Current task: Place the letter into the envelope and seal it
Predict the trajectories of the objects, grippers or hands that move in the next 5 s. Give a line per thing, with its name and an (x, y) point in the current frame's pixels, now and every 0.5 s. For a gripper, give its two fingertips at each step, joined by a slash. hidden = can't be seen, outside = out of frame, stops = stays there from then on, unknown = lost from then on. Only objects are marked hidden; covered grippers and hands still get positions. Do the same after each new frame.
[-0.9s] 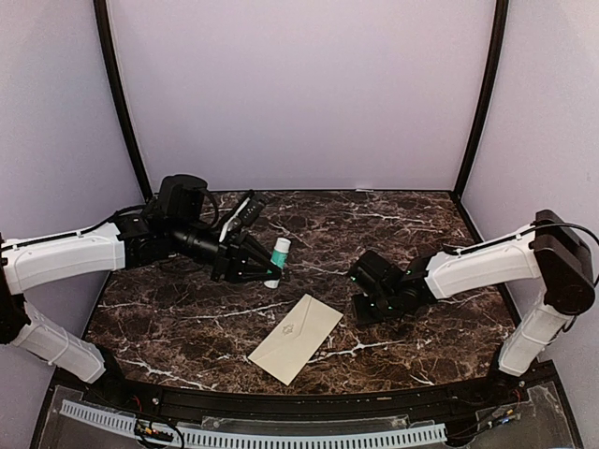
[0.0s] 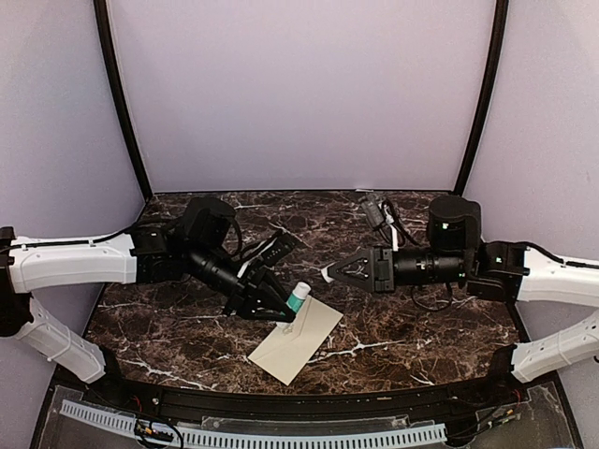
green and white glue stick: (293, 304) (293, 305) (292, 306) (292, 307) (291, 312) (291, 317) (288, 320) (284, 323) (276, 328) (282, 310) (287, 296)
white glue stick cap: (328, 274) (314, 284) (310, 286) (307, 286) (305, 290) (302, 296) (299, 301) (294, 306) (286, 310) (290, 290) (295, 276)
robot's left gripper: (295, 310)/(293, 317) (295, 311)/(293, 318) (295, 311)/(292, 319) (295, 312)/(292, 320) (293, 318)/(290, 324) (293, 321)/(290, 328) (293, 323)/(290, 329) (289, 326)/(286, 331) (281, 329)/(278, 334) (281, 327)/(277, 332) (290, 303)/(288, 309)
robot's right gripper: (329, 272)/(332, 271) (315, 283)/(317, 281) (311, 286)/(314, 284) (308, 287)/(310, 285) (304, 290)/(306, 288) (302, 295)/(305, 292) (301, 299)/(304, 297) (293, 306)/(296, 303) (284, 310)/(287, 307) (280, 310)/(286, 306) (297, 276)/(317, 269)

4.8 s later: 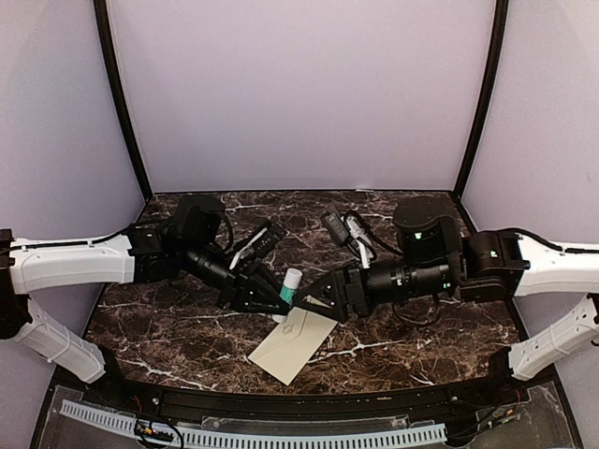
green and white glue stick: (286, 296) (288, 297) (310, 287) (365, 260) (420, 233) (444, 226) (444, 229) stops
white glue stick cap: (294, 275) (297, 277) (299, 279) hidden hidden hidden hidden hidden hidden (449, 222) (449, 222)
robot's left gripper: (290, 304)/(287, 310) (291, 303)/(288, 309) (291, 303)/(289, 309) (287, 279)/(284, 300) (188, 193)/(207, 194) (173, 187)/(194, 186) (174, 189)/(195, 188) (174, 189)/(195, 188) (172, 212)/(193, 205) (120, 253)/(142, 241) (132, 244)/(159, 243)
robot's right gripper: (293, 301)/(311, 292) (282, 275)/(302, 269) (284, 284)/(293, 281) (310, 266)/(318, 264) (418, 227)/(426, 228) (449, 214)/(456, 215) (443, 221)/(450, 222) (437, 221)/(454, 223) (442, 198)/(469, 203) (454, 222)/(484, 226) (450, 237)/(480, 239)

